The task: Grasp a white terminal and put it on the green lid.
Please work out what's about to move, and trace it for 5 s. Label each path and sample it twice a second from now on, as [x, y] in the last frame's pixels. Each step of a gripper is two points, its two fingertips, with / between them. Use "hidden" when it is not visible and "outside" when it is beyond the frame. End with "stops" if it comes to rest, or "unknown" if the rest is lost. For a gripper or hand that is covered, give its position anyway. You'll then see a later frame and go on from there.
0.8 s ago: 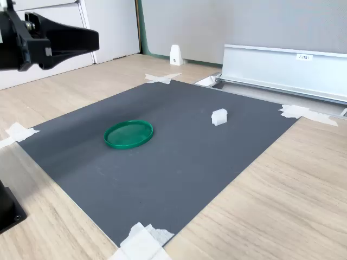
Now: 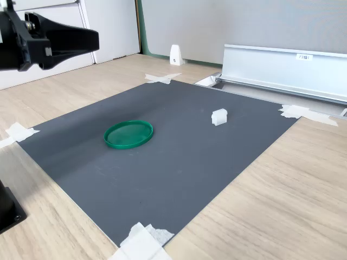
gripper: [93, 39]/[93, 39] [93, 37]/[93, 37] [92, 31]/[92, 31] [101, 32]/[101, 32] [122, 68]/[122, 68] [136, 86]/[141, 87] [156, 71]/[188, 74] [186, 86]/[222, 91] [195, 107]/[229, 113] [201, 114]/[234, 120] [213, 117]/[221, 118]

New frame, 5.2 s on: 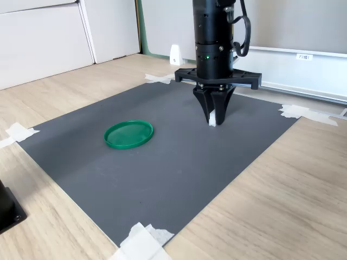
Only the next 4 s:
white terminal block: [214, 118] [180, 100] [126, 114] [130, 120] [131, 127] stops
gripper: [214, 117]/[218, 118] [182, 97]/[187, 98] [123, 117]/[128, 118] [130, 120]/[135, 120] [123, 120]/[143, 120] [127, 88]/[150, 87] [132, 31]/[132, 31] [94, 56]/[94, 56] [88, 60]/[88, 60]

